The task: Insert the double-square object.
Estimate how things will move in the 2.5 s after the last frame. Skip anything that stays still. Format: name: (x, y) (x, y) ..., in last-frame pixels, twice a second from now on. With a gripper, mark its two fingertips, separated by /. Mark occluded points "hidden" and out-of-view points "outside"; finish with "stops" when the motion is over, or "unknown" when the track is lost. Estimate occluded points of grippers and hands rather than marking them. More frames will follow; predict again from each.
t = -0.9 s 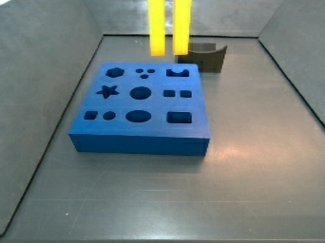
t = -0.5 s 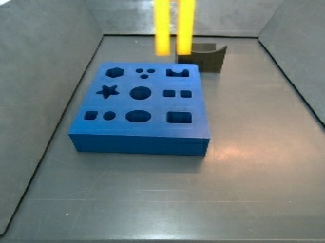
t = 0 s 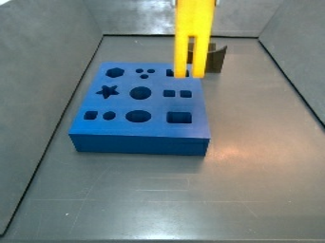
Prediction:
yellow double-square peg: (193, 29) (188, 39) (182, 47) (179, 52) (184, 59) (179, 76)
robot gripper: (174, 6)/(216, 6) (170, 19)/(211, 19) (164, 29)/(204, 30) (160, 36)/(200, 37) (166, 43)/(205, 44) (162, 61)/(199, 63)

